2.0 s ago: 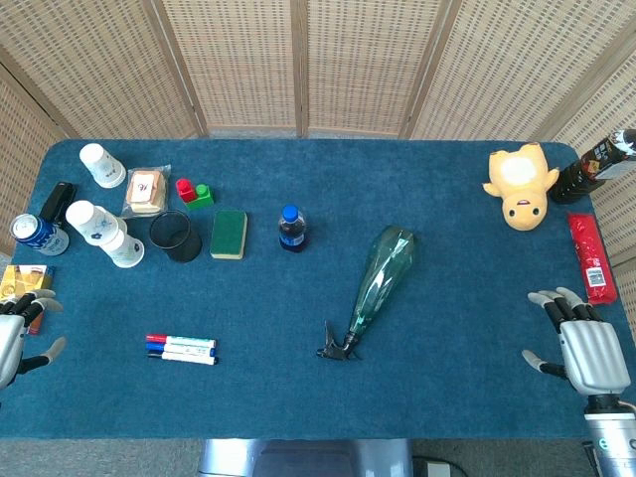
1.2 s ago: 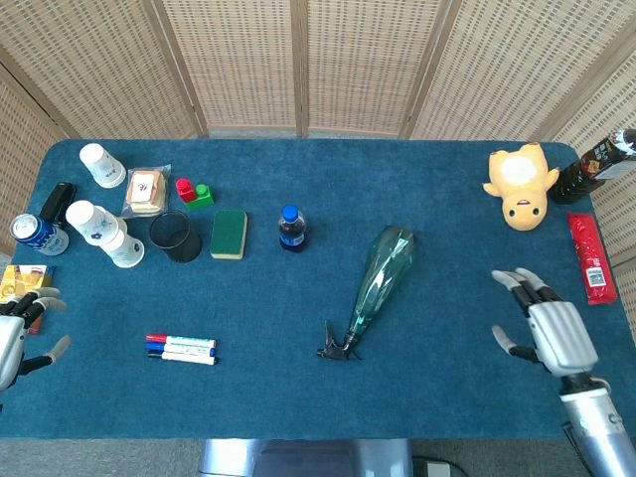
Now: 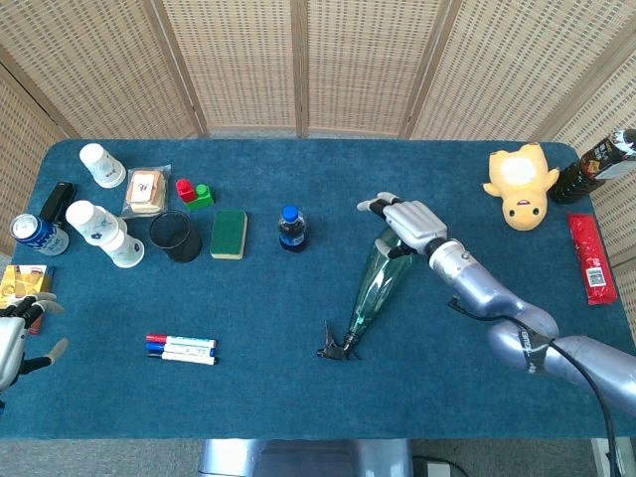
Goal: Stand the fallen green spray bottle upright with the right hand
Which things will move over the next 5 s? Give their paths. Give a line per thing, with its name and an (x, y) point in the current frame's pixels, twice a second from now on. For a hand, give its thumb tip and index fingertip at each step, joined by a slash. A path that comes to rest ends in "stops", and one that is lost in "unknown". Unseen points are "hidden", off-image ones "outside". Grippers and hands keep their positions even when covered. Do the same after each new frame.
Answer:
green spray bottle: (377, 285) (376, 287) (388, 293) (402, 294) (397, 290) (396, 286) (396, 282) (396, 282) (397, 283) (401, 288) (405, 288)
left robot hand: (66, 341)/(63, 311) (65, 343)/(61, 313) (74, 339)/(71, 309) (86, 334)/(84, 302) (88, 333)/(87, 300) (90, 329)/(89, 297) (92, 328)/(91, 296) (87, 333)/(87, 300) (81, 335)/(81, 302) stops
right robot hand: (377, 241)/(359, 207) (375, 249)/(357, 221) (410, 260)/(395, 230) (457, 281)/(436, 237) (429, 275)/(418, 223) (411, 301)/(397, 254) (397, 315)/(384, 272) (381, 320)/(367, 279) (371, 317)/(356, 282) (369, 313)/(353, 285) (368, 301)/(357, 275)

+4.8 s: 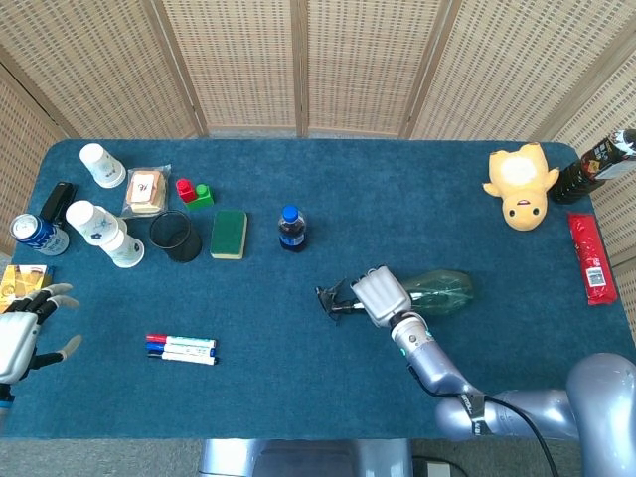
green spray bottle: (406, 296) (403, 276) (406, 257) (416, 245) (430, 247) (437, 252) (444, 254) (449, 256) stops
left robot hand: (79, 338)/(78, 305) (79, 336)/(77, 303) (77, 332)/(74, 300) (76, 329)/(74, 295) (78, 326)/(77, 293) (78, 326)/(77, 292) (78, 327)/(77, 294) (78, 327)/(78, 294) (80, 326)/(79, 294) stops
right robot hand: (367, 311)/(352, 287) (371, 286)/(365, 257) (379, 261)/(382, 228) (398, 244)/(410, 210) (420, 245)/(435, 213) (426, 253)/(443, 222) (425, 259)/(431, 231) (423, 261)/(428, 228) (430, 254)/(429, 222) (438, 248)/(431, 218) (443, 251)/(434, 222)

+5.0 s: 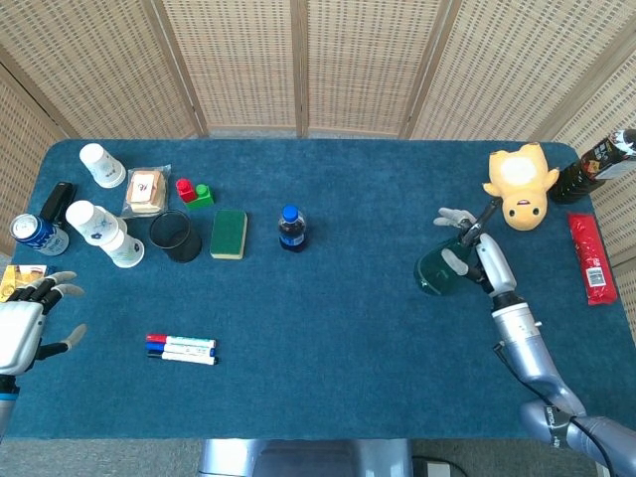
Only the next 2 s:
left robot hand: (84, 325)/(84, 293) (88, 326)/(87, 292) (92, 325)/(91, 292) (86, 331)/(84, 298) (76, 341)/(73, 309)
right robot hand: (443, 251)/(434, 222) (461, 254)/(452, 223) (488, 262)/(478, 231) (530, 279)/(532, 243) (562, 307)/(574, 265)

